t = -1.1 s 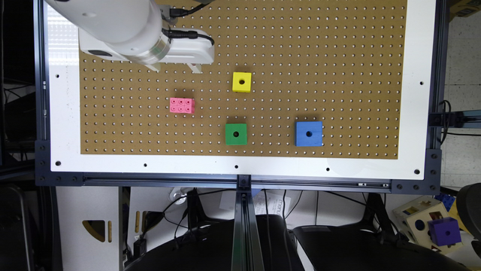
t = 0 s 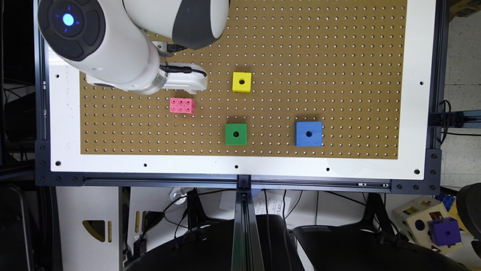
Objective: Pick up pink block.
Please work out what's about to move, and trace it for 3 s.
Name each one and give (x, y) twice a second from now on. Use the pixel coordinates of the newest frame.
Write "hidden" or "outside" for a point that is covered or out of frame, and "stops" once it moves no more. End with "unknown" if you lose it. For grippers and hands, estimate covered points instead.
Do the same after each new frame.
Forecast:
gripper: (172, 88) (175, 96) (178, 111) (182, 109) (182, 110) (181, 110) (174, 108)

